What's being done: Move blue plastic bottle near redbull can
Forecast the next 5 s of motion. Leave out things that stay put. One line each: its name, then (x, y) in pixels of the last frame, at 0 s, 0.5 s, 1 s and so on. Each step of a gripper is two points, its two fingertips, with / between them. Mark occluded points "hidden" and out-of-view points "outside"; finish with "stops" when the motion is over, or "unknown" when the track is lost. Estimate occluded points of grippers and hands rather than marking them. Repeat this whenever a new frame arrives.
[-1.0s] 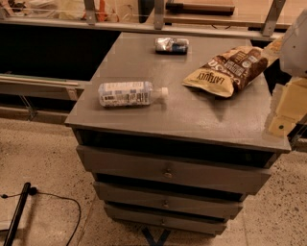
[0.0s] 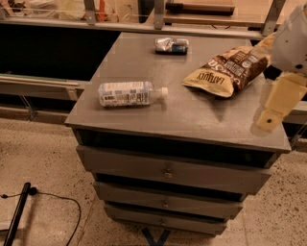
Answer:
clear plastic bottle with blue and white label: (130, 94) (130, 94) (130, 94) (130, 94) (130, 94) (130, 94) (130, 94) (130, 94) (130, 94) (129, 94) (140, 92)
robot gripper: (258, 132)/(250, 53) (229, 127)/(226, 55) (204, 124)/(208, 56) (194, 121)/(202, 55) (180, 121)/(194, 58) (161, 118)/(175, 61) (144, 113)/(156, 61) (138, 111)/(147, 67) (133, 106)/(137, 80) (133, 104)/(136, 82) (142, 102)/(149, 83)

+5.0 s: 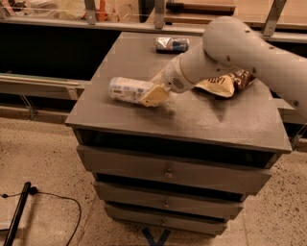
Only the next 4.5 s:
clear plastic bottle with blue and white label: (140, 92) (162, 87) (177, 75) (175, 69) (173, 62) stops
robot gripper: (142, 102)/(149, 83) (161, 98)/(171, 81) (174, 88)/(186, 74) (171, 81)/(184, 68) (169, 74)/(181, 62) (166, 69)/(179, 58) (165, 69)/(179, 58) (163, 70)/(181, 58) (155, 73)/(186, 55) (150, 76)/(191, 53)

